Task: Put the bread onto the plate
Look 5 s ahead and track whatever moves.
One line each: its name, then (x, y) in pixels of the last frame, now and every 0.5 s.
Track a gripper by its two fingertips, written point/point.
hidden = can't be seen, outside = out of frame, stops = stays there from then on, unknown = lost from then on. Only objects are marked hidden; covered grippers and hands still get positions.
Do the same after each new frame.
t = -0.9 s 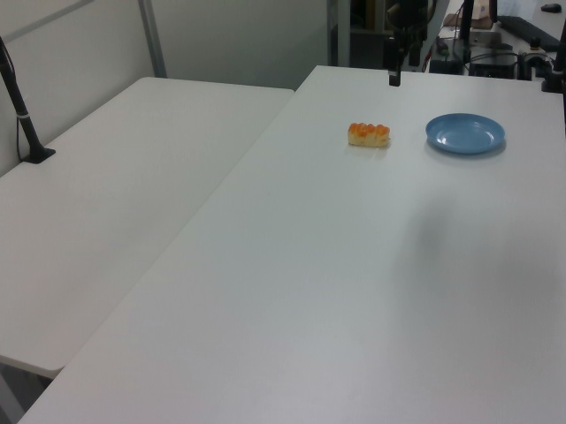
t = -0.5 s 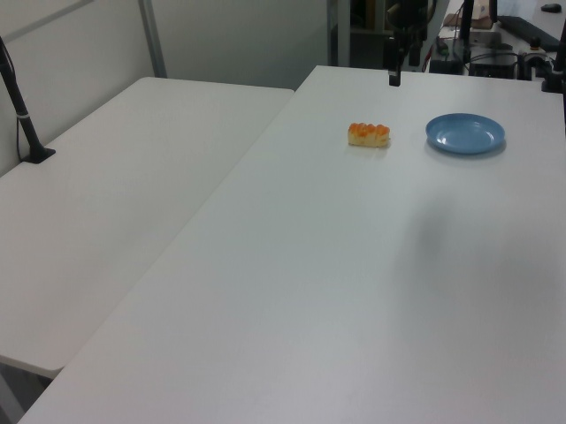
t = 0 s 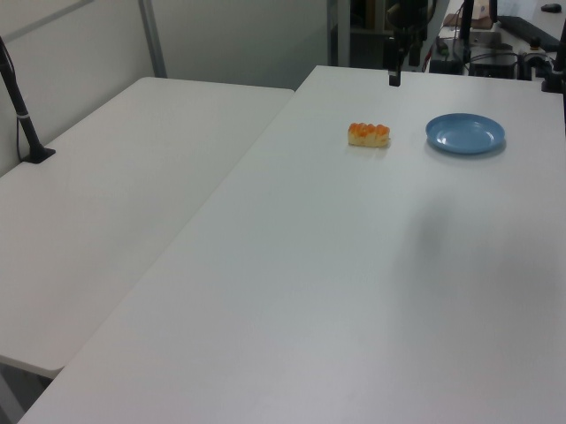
bread with orange top: (369, 135) (369, 135) (369, 135) (369, 135) (369, 135) (369, 135) (368, 135) (364, 132) (380, 113) (438, 109) (460, 117)
gripper: (413, 66)/(395, 85) (409, 68)/(391, 86) (398, 74)/(377, 90) (390, 81)/(369, 95) (382, 101)/(364, 116) (377, 112)/(363, 129) (375, 125)/(362, 142) (365, 131)/(360, 137) (378, 113)/(373, 119) (438, 100)/(436, 108) (465, 119)/(464, 128)

